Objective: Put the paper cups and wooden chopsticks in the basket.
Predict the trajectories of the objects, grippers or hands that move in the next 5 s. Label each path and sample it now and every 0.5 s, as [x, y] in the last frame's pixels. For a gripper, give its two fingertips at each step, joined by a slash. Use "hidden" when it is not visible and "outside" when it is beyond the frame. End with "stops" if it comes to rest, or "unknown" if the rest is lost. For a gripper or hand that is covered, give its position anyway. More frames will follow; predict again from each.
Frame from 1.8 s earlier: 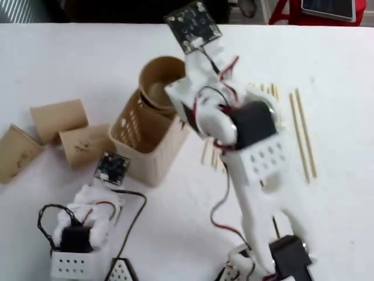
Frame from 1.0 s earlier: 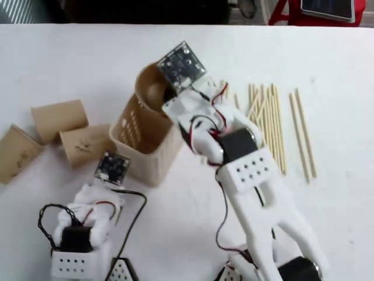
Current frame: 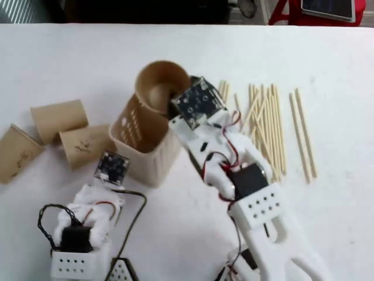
beige plastic basket: [151, 134] [151, 134] [150, 133] [150, 132] [151, 133] [151, 133] [151, 133] [153, 133] [153, 132] [151, 125] [148, 124]
brown paper cup: [162, 88] [162, 86] [161, 82] [158, 76] [161, 76] [165, 77] [163, 83] [165, 87] [165, 86] [162, 79] [158, 78]
brown paper cup: [164, 95] [164, 94] [164, 94] [165, 94] [166, 95] [166, 94] [165, 93] [166, 93] [165, 93] [162, 85] [158, 83]
right gripper: [171, 91]/[192, 76] [183, 87]/[206, 70] [179, 97]/[198, 83] [174, 89]/[193, 74] [178, 81]/[200, 66] [161, 51]/[182, 35] [160, 63]/[180, 48] [164, 69]/[183, 54] [160, 61]/[179, 47] [157, 50]/[176, 35] [152, 50]/[171, 37]

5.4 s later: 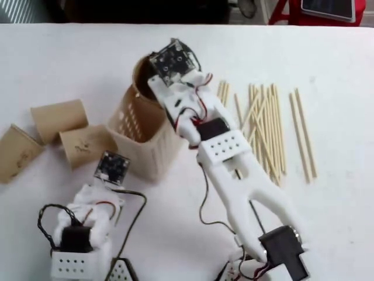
beige plastic basket: [148, 125] [162, 135] [158, 133] [154, 132] [150, 131] stops
brown paper cup: [159, 80] [184, 103] [177, 100] [169, 98] [162, 95] stops
brown paper cup: [159, 85] [182, 107] [176, 104] [169, 101] [162, 99] stops
left gripper: [109, 167]/[117, 170] [109, 167]/[117, 170] [108, 167]/[116, 169] [108, 167]/[116, 169] [108, 166]/[116, 169] [48, 171]/[72, 166] [0, 161]/[23, 149] outside [41, 120]/[76, 122] [0, 128]/[30, 120] [0, 138]/[28, 124]
right gripper: [153, 52]/[172, 39] [178, 95]/[196, 83] [199, 119]/[215, 109] [220, 142]/[235, 135] [241, 166]/[254, 161] [239, 170]/[250, 165] [238, 172]/[248, 167] stops

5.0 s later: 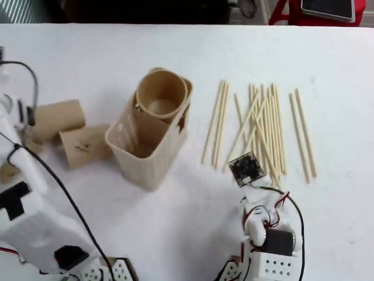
brown paper cup: [15, 154] [12, 155] [13, 157] [15, 159] [22, 167] [37, 177] [32, 177] [21, 189] [11, 199] [8, 205] [4, 211]
left gripper: [0, 138]/[28, 124] [0, 140]/[18, 129] [0, 148]/[21, 136] [1, 152]/[24, 140] [2, 155]/[29, 144] [5, 147]/[30, 137] [21, 164]/[50, 155] [9, 182]/[33, 168] [0, 198]/[18, 181] [0, 209]/[14, 194] [0, 219]/[11, 206]

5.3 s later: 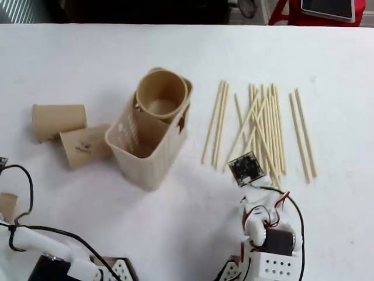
brown paper cup: [58, 121] [58, 121] [58, 121] [58, 121] [58, 113] [60, 103] [66, 84] [73, 65] [78, 50] stops
brown paper cup: [88, 145] [88, 145] [88, 145] [88, 145] [89, 137] [87, 125] [73, 99] [59, 73] [60, 54] [118, 58] [145, 64]
brown paper cup: [2, 214] hidden hidden hidden hidden [2, 202] hidden hidden hidden hidden [2, 204]
left gripper: [0, 225]/[9, 214] outside outside [30, 143]/[63, 136] [50, 136]/[72, 132] [63, 125]/[77, 124] [50, 101]/[66, 101] [38, 78]/[55, 78] [40, 58]/[58, 61] [98, 58]/[111, 65] [126, 61]/[137, 71]

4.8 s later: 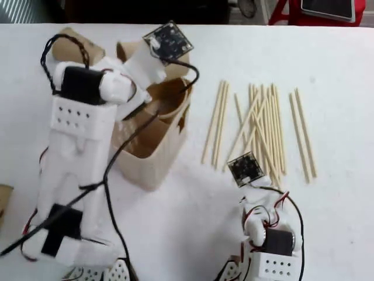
beige plastic basket: [150, 131] [150, 131] [150, 131] [150, 131] [150, 131] [150, 131] [153, 131] [162, 130] [166, 130] stops
brown paper cup: [162, 95] [162, 95] [162, 95] [162, 95] [162, 95] [162, 95] [164, 95] [168, 94] stops
brown paper cup: [153, 61] [134, 69] [136, 77] [145, 86] [151, 89] [153, 83] [153, 78] [149, 77] [153, 70] [155, 69] [162, 76]
left gripper: [133, 57]/[144, 68] [115, 66]/[126, 77] [115, 71]/[126, 82] [119, 75]/[130, 87] [117, 72]/[134, 89] [106, 60]/[138, 84] [109, 55]/[149, 86] [133, 60]/[170, 95] [151, 61]/[182, 91] [162, 64]/[186, 98] [168, 68]/[188, 103]

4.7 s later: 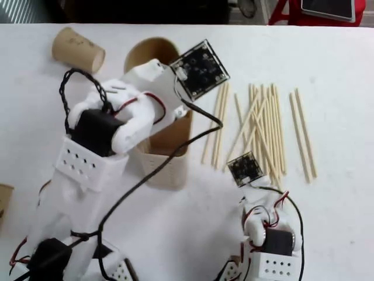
brown paper cup: [156, 69] [166, 81] [169, 88] stops
left gripper: [167, 66]/[188, 101] [168, 69]/[188, 104] [167, 70]/[187, 103] [151, 72]/[180, 102] [93, 83]/[127, 105] [25, 116]/[63, 126] [53, 139]/[85, 149] [42, 160]/[74, 163] [0, 170]/[38, 164] outside outside

